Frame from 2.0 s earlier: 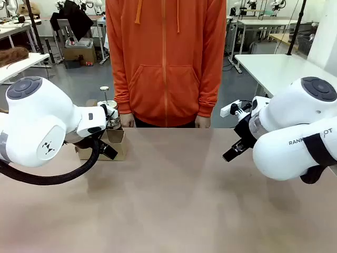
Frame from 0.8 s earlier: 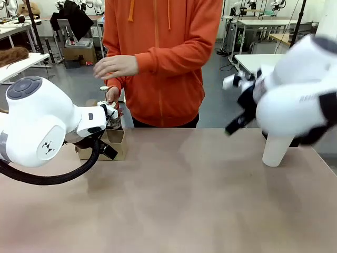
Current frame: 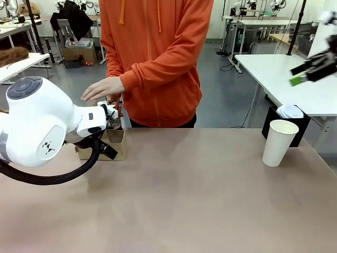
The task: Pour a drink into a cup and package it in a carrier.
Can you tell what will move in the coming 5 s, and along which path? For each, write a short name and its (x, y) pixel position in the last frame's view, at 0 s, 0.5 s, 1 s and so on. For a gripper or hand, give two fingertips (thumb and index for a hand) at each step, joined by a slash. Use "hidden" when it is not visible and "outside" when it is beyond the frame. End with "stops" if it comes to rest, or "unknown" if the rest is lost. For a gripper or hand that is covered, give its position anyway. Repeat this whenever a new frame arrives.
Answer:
glass French press: (110, 115) (110, 115) (110, 115) (110, 115) (110, 115) (114, 105) (119, 94) (123, 83) (113, 73) (115, 72) (126, 70)
white paper cup: (279, 143) (279, 143) (279, 143) (279, 143) (279, 143) (278, 142) (277, 142) (276, 142) (275, 142) (275, 140) (265, 128)
hand on the left: (110, 96)/(111, 104) (110, 96)/(111, 104) (110, 97)/(111, 104) (110, 97)/(111, 104) (110, 98)/(112, 104) (114, 86)/(114, 92) (118, 74)/(117, 80) (122, 62)/(120, 69) (108, 52)/(106, 60) (108, 50)/(105, 59) (118, 51)/(115, 60)
hand on the right: (93, 96)/(82, 97) (95, 96)/(84, 96) (97, 98)/(87, 97) (98, 100)/(89, 98) (100, 101)/(91, 99) (106, 88)/(97, 86) (113, 76)/(103, 72) (119, 63)/(109, 59) (111, 50)/(102, 46) (114, 47)/(105, 42) (128, 44)/(118, 39)
robot's right gripper: (296, 74)/(295, 83) (319, 101)/(328, 111) (312, 108)/(319, 117) (310, 110)/(316, 119) (307, 123)/(310, 136) (299, 134)/(302, 147) (288, 134)/(289, 145) (277, 133)/(276, 144) (268, 134)/(267, 144) (267, 136)/(266, 144) (266, 123)/(265, 131)

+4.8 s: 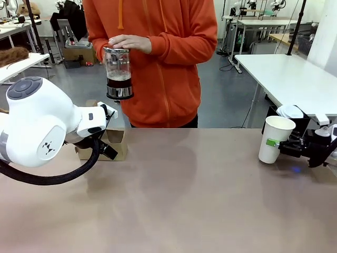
glass French press: (118, 73) (138, 66) (161, 70) (179, 80) (187, 86) (188, 88) (189, 86) (190, 85) (190, 84) (189, 89) (185, 97)
white paper cup: (275, 139) (249, 111) (211, 112) (210, 116) stops
hand on the left: (111, 50)/(106, 60) (129, 52)/(128, 61) (151, 52)/(150, 61) (173, 60)/(172, 69) (187, 66)/(184, 73) (195, 69)/(190, 74) (199, 68)/(194, 73) (201, 66)/(198, 73) (203, 65)/(199, 73) (198, 66)/(190, 75) (177, 75)/(174, 84)
hand on the right: (117, 46)/(108, 42) (143, 41)/(133, 35) (166, 45)/(159, 38) (182, 53)/(187, 56) (191, 61)/(204, 70) (196, 67)/(212, 79) (199, 69)/(215, 83) (202, 70)/(217, 85) (201, 70)/(216, 85) (197, 67)/(212, 81) (182, 73)/(191, 76)
robot's right gripper: (268, 133)/(267, 141) (244, 106)/(241, 111) (208, 106)/(201, 110) (206, 111)/(199, 115) stops

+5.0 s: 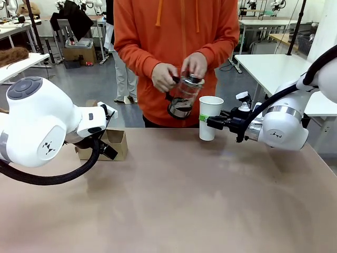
glass French press: (185, 97) (131, 108) (106, 116) stops
hand on the left: (177, 75)/(174, 84) (125, 86)/(121, 94) (107, 98)/(106, 104) (118, 115)/(115, 120) (127, 126)/(122, 130) (135, 126)/(130, 131) (150, 122)/(146, 126) (165, 117)/(162, 120) (187, 113)/(188, 130) (200, 110)/(201, 135) (200, 111)/(201, 135)
hand on the right: (182, 73)/(191, 76) (130, 86)/(121, 87) (102, 100)/(92, 99) (162, 106)/(159, 110) (217, 102)/(223, 107) (265, 92)/(279, 95) (281, 97)/(295, 101) (289, 96)/(304, 102) (231, 95)/(241, 102) (198, 96)/(207, 103) (199, 99)/(203, 107)

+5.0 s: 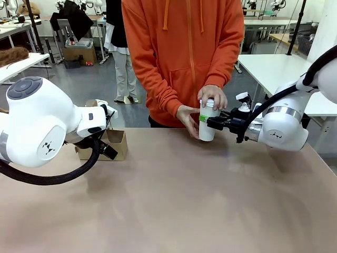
glass French press: (106, 116) (106, 116) (106, 116) (106, 116) (106, 116) (153, 104) (215, 86) (259, 74) hidden hidden hidden
white paper cup: (210, 119) (209, 119) (209, 119) (214, 103) (219, 87) (227, 66) stops
white plastic lid: (212, 101) (212, 101) (212, 102) (217, 83) (223, 65) (231, 40) (233, 38) stops
hand on the left: (200, 111)/(201, 135) (181, 109)/(184, 126) (163, 107)/(167, 118) (138, 104)/(138, 111) (114, 101)/(109, 104) (149, 87)/(147, 96) (207, 73)/(207, 81) (250, 61)/(251, 69) outside outside outside
hand on the right: (199, 99)/(203, 107) (207, 99)/(215, 107) (216, 100)/(227, 107) (208, 109)/(213, 115) (200, 117)/(199, 122) (200, 105)/(198, 110) outside outside (181, 90)/(178, 93) outside outside
robot's left gripper: (115, 158)/(97, 146) (115, 158)/(97, 146) (115, 158)/(97, 146) (115, 158)/(97, 146) (115, 158)/(97, 146) (115, 158)/(97, 146) (115, 158)/(97, 146) (115, 158)/(97, 146) (112, 152)/(93, 142) (101, 121)/(78, 115) (114, 107)/(90, 106)
robot's right gripper: (207, 113)/(200, 117) (207, 115)/(199, 119) (207, 114)/(199, 118) (207, 113)/(199, 117) (215, 82)/(208, 86) (223, 56)/(217, 60) stops

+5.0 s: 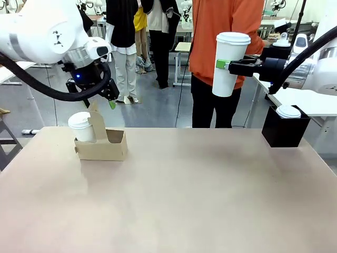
white paper cup: (229, 65) (229, 65) (229, 65) (229, 65) (229, 65) (229, 65) (229, 65) (229, 65) (229, 65) (226, 72) (223, 79)
white plastic lid: (233, 38) (233, 38) (233, 38) (233, 38) (233, 38) (233, 38) (233, 38) (233, 38) (233, 38) (231, 46) (228, 54)
cardboard cup carrier: (101, 140) (101, 140) (101, 140) (101, 140) (100, 138) (109, 134) (135, 148) (165, 176) (170, 179) stops
white lidded paper cup: (86, 133) (86, 133) (86, 133) (86, 133) (85, 131) (92, 127) (117, 140) (147, 167) (152, 171) stops
hand on the right: outside outside outside outside outside (235, 92)/(240, 96) (248, 89)/(250, 93) (242, 89)/(246, 92) outside outside (207, 77)/(209, 81)
robot's left gripper: (114, 107)/(90, 106) (101, 111)/(95, 111) (97, 111)/(96, 111) (96, 111)/(95, 111) (96, 111)/(95, 111) (101, 100)/(100, 100) (134, 115)/(133, 115) (165, 143)/(165, 143) (172, 150)/(171, 150) (175, 149)/(169, 149) (179, 138)/(165, 138)
robot's right gripper: (223, 59)/(217, 63) (223, 59)/(217, 63) (223, 59)/(217, 63) (223, 59)/(217, 63) (223, 59)/(217, 63) (223, 59)/(217, 62) (223, 58)/(217, 62) (223, 58)/(217, 62) (223, 58)/(217, 62) (223, 58)/(217, 62) (220, 67)/(215, 70)

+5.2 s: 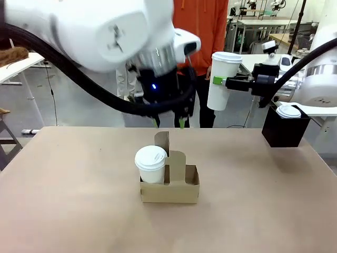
white paper cup: (222, 82) (217, 93) (212, 111) (212, 112) (195, 127) (189, 141) (189, 150) (189, 159) (188, 166) (188, 169) (189, 170)
white plastic lid: (227, 57) (225, 68) (215, 87) (216, 88) (199, 104) (193, 118) (192, 129) (191, 140) (189, 150) (189, 154) (189, 155)
hand on the left: outside (165, 80)/(162, 82) (165, 82)/(162, 84) (170, 89)/(167, 91) (161, 91)/(157, 93) (145, 103)/(142, 106) (148, 110)/(144, 114) (151, 117)/(147, 121) (148, 125)/(144, 128) (141, 127)/(137, 130) (141, 127)/(137, 131)
hand on the right: (207, 77)/(209, 81) (205, 78)/(206, 83) (207, 82)/(209, 85) (219, 89)/(221, 93) (211, 98)/(213, 102) (193, 102)/(195, 105) (202, 108)/(204, 112) (210, 115)/(213, 119) (212, 120)/(215, 124) (208, 124)/(212, 127) (207, 125)/(211, 128)
robot's left gripper: (188, 124)/(155, 123) (131, 101)/(110, 94) (101, 106)/(91, 96) (99, 108)/(89, 97) (84, 125)/(84, 106) (75, 136)/(82, 113) stops
robot's right gripper: (216, 76)/(214, 79) (208, 86)/(213, 91) (200, 105)/(208, 112) (199, 106)/(207, 114) (181, 121)/(191, 133) (176, 134)/(187, 146) (177, 146)/(189, 156) (176, 156)/(189, 167) (176, 164)/(189, 179) (179, 163)/(193, 180) (209, 146)/(221, 164)

